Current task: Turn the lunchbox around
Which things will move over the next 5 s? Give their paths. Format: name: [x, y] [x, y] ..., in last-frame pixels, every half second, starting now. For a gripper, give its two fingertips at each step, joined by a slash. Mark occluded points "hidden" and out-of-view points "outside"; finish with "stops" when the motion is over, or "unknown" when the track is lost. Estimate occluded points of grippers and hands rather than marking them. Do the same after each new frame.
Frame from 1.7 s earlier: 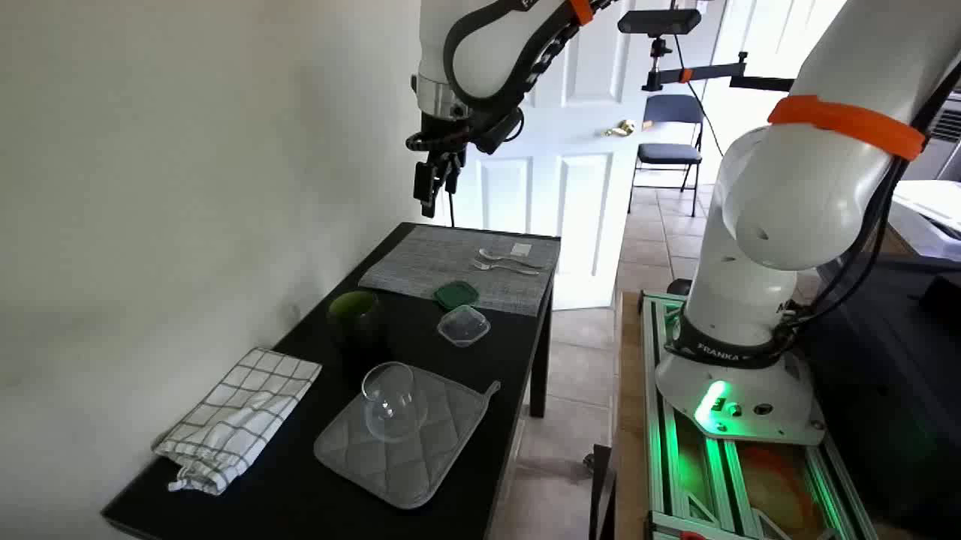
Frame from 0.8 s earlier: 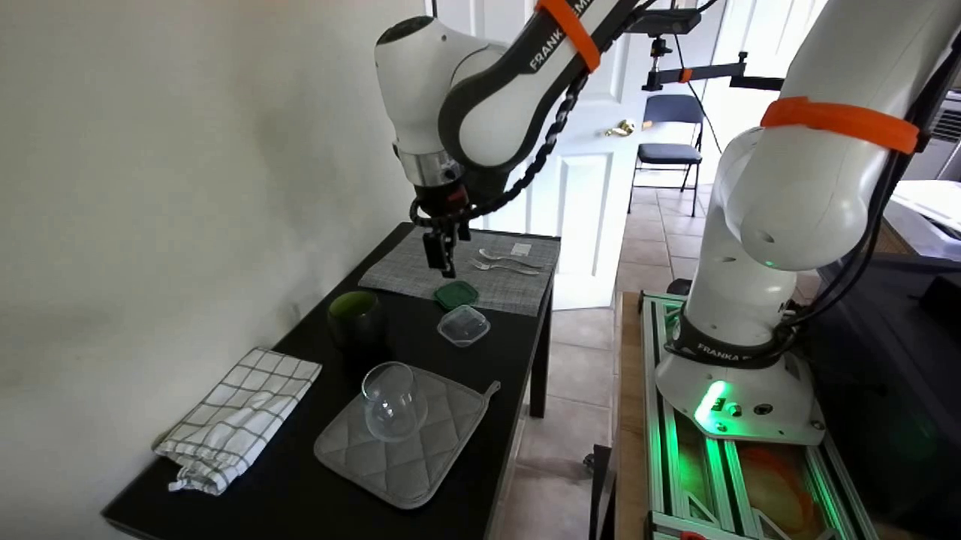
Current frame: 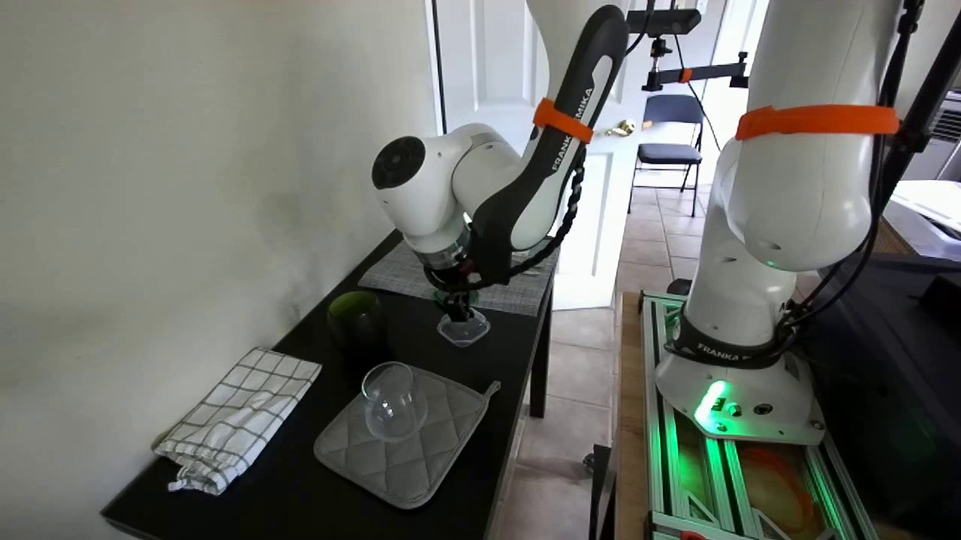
gripper: [472, 272]/[468, 314] [472, 286]/[467, 327] [461, 300]/[453, 341] [464, 311]/[457, 352] [455, 316]/[451, 345] [449, 322]/[447, 340] [444, 332]/[443, 334] [440, 335]/[439, 337] [422, 337]/[421, 340] [444, 324]/[442, 350] [447, 315]/[445, 357]

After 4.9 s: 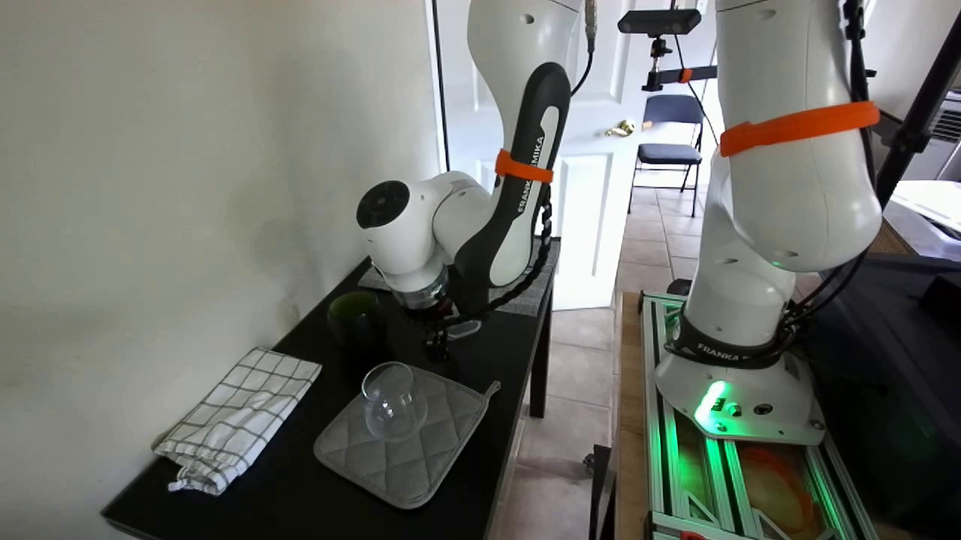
gripper: [446, 315]/[444, 356] [446, 319]/[444, 360] [438, 323]/[435, 364] [441, 332]/[438, 368] [443, 345]/[442, 366] [444, 321]/[444, 360] [454, 311]/[456, 353] [452, 298]/[455, 339] stops

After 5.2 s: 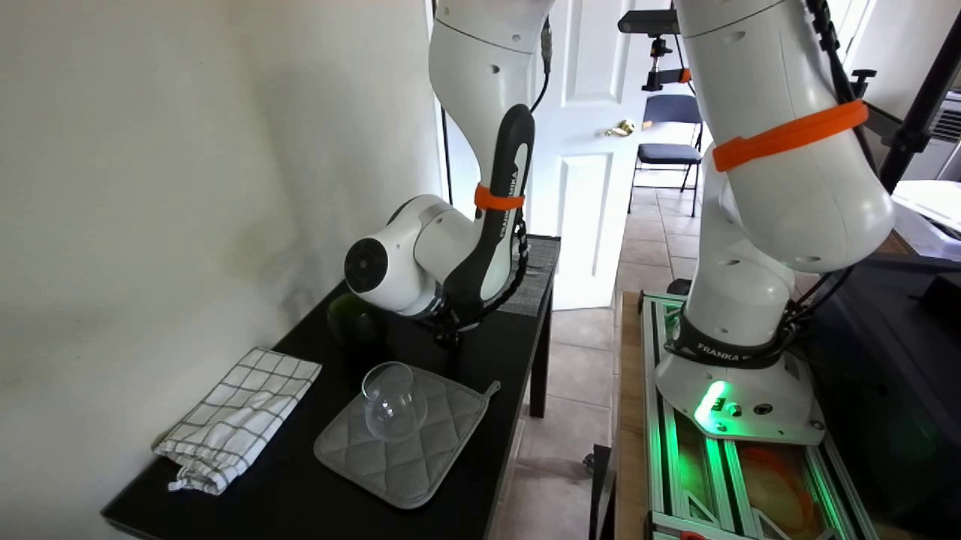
clear plastic lunchbox: [458, 316] [455, 315] [447, 310] [444, 309] [438, 310] [422, 330] [430, 344] [435, 350] stops
gripper: [453, 292]/[457, 332] [439, 298]/[446, 337] [433, 298]/[439, 328] [429, 299]/[431, 312] [423, 302]/[423, 304] [403, 323]/[403, 326] [413, 324]/[412, 347] [420, 315]/[420, 354] [425, 310]/[419, 347] [424, 312]/[414, 347] [419, 320]/[412, 353]

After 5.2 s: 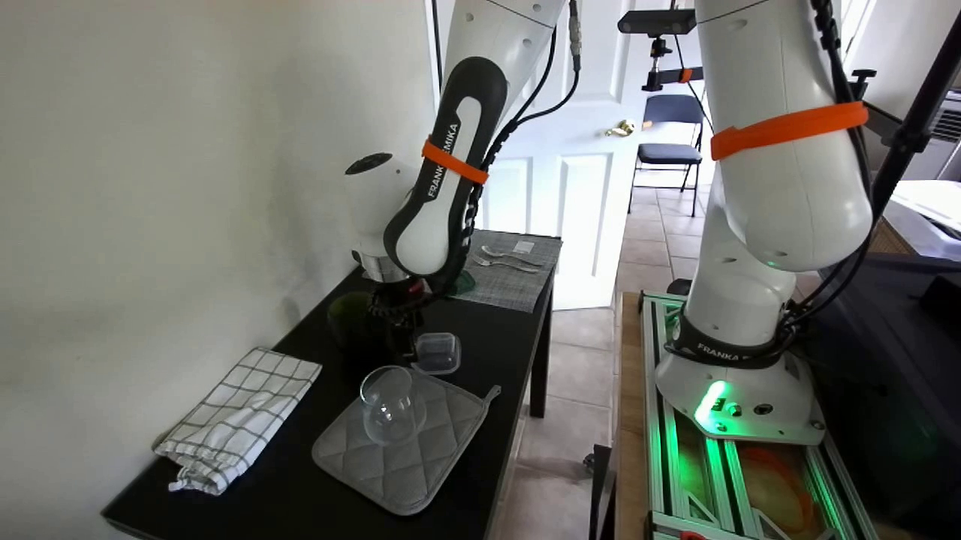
clear plastic lunchbox: [435, 353] [436, 353] [438, 353] [435, 346] [434, 332] [428, 314] [418, 303] [409, 299] [399, 301] [387, 308] [373, 310]
dark green cup: [357, 327] [357, 327] [357, 327] [357, 327] [357, 327] [357, 327] [357, 327] [357, 327] [353, 327] [342, 328] [337, 327]
gripper: [418, 326]/[413, 359] [424, 333]/[421, 366] [429, 339]/[428, 366] [421, 333]/[424, 362] [428, 316]/[430, 348] [419, 292]/[416, 326] [410, 279]/[405, 312] [405, 280]/[401, 314] [394, 282]/[389, 316] [382, 290]/[376, 323] [367, 292]/[361, 326]

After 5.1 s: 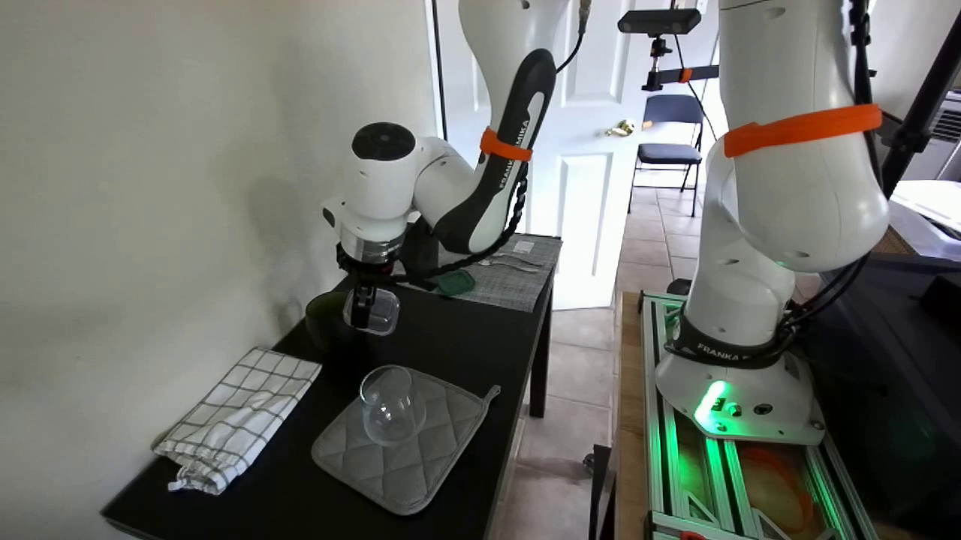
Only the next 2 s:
clear plastic lunchbox: [371, 310] [373, 306] [426, 321] stops
gripper: [366, 291]/[360, 325] [365, 283]/[358, 319] [368, 288]/[360, 326] [376, 296]/[367, 335] [396, 274]/[380, 312]

